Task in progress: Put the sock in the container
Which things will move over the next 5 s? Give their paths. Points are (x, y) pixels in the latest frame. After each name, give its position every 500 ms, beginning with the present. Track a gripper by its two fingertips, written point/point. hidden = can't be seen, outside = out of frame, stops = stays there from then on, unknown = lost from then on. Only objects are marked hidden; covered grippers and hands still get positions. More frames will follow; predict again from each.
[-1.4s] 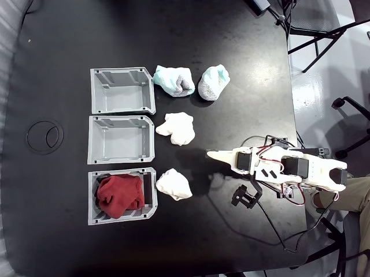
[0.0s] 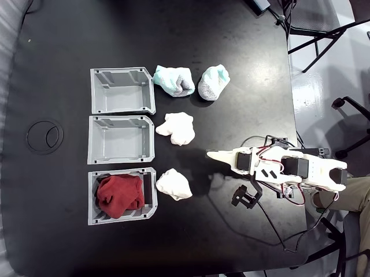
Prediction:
gripper: (206, 156)/(206, 156) (206, 158)/(206, 158) (206, 158)/(206, 158) (211, 159)/(211, 159) (225, 160)/(225, 160) (223, 143)/(223, 143) (216, 107)/(216, 106) (240, 73)/(240, 73) (225, 58)/(225, 58) (216, 57)/(219, 51) (210, 68)/(220, 46)

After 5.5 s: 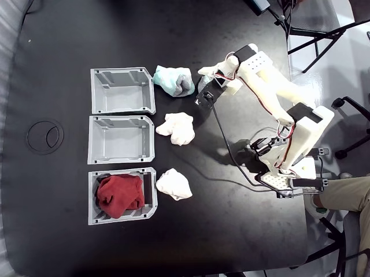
mint and grey sock: (213, 83) (219, 90) (220, 92) (205, 96) (176, 111) (146, 123) (124, 129) (120, 132) (118, 134) (114, 139) (116, 139)
gripper: (208, 81)/(217, 62) (208, 80)/(210, 76) (207, 78)/(208, 76) (189, 97)/(190, 95) (165, 133)/(165, 131) (130, 129)/(129, 127) (109, 136)/(109, 134) (105, 137)/(105, 135) (103, 137)/(102, 134) (121, 141)/(113, 116) (128, 140)/(127, 137)

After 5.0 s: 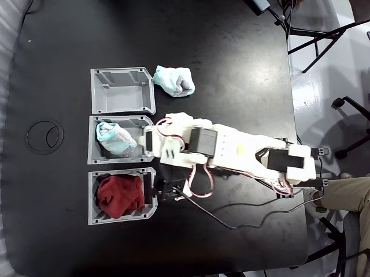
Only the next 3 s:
gripper: (128, 140)/(127, 137) (169, 143)/(169, 143) (228, 151)/(228, 151) (232, 156)/(232, 156) (216, 155)/(216, 155) (206, 155)/(206, 155) (206, 155)/(206, 155)

